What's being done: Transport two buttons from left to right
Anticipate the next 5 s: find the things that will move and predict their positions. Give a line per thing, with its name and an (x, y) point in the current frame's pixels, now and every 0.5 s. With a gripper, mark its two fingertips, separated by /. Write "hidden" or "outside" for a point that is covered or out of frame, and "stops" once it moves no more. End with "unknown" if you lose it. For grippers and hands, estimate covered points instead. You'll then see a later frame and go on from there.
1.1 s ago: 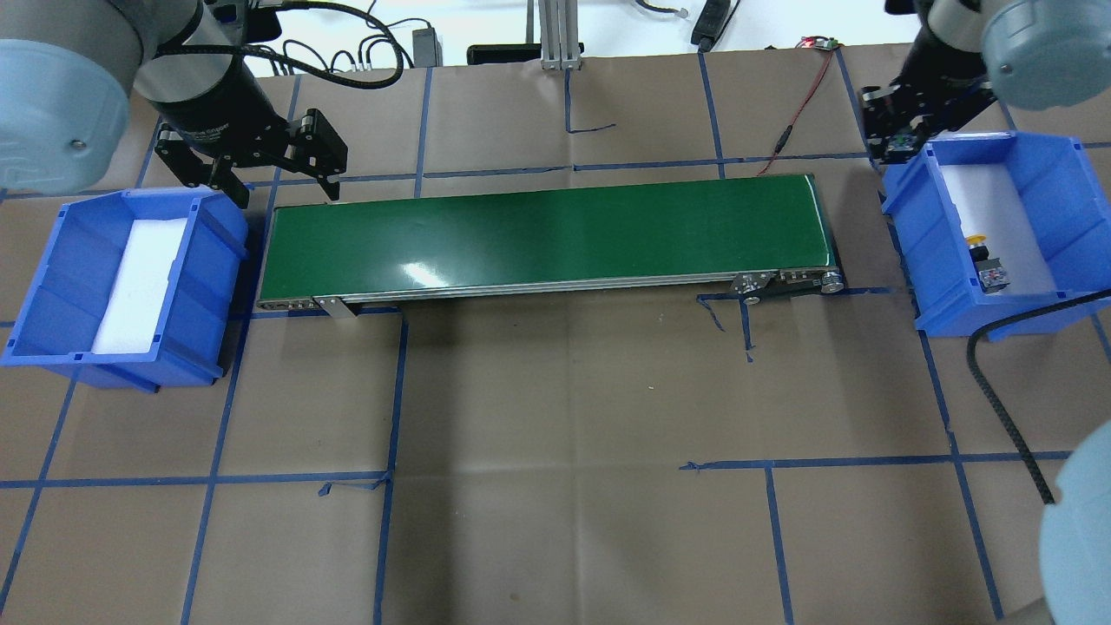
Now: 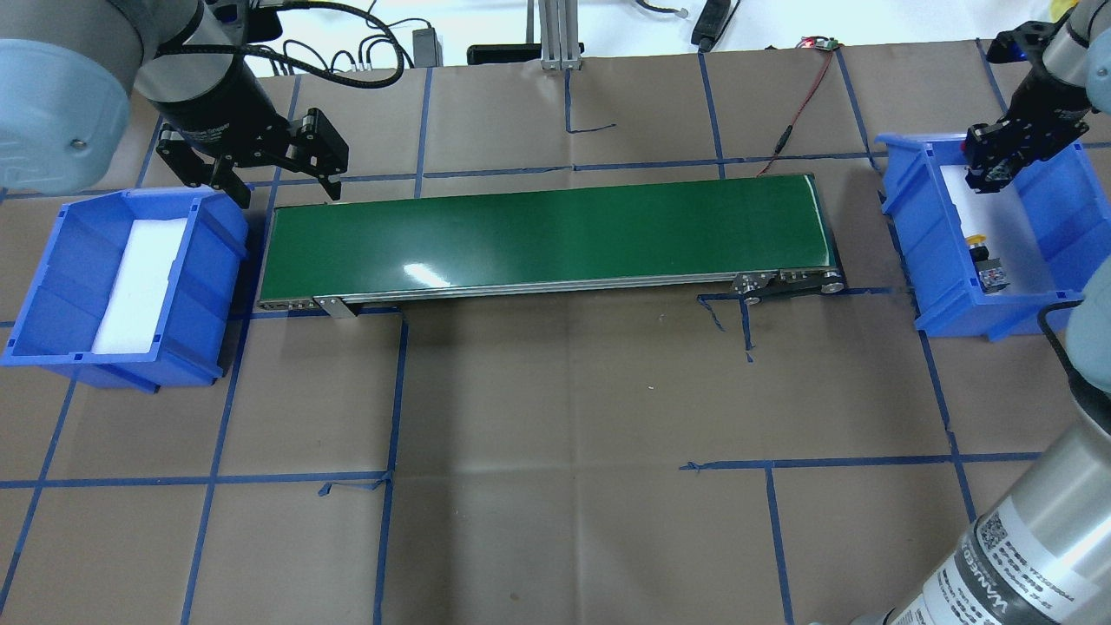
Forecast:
red-capped push button: (984, 172) (966, 189) (963, 191) (963, 191) (963, 191) (963, 191) (963, 191) hidden hidden hidden hidden
robot's right gripper: (975, 181)/(1002, 178) (960, 200)/(986, 198) (952, 200)/(996, 195) (977, 154)/(1044, 146) (944, 102)/(1029, 99) (799, 136)/(895, 134) (740, 205)/(836, 203) (734, 203)/(827, 201) (735, 216)/(829, 214) stops

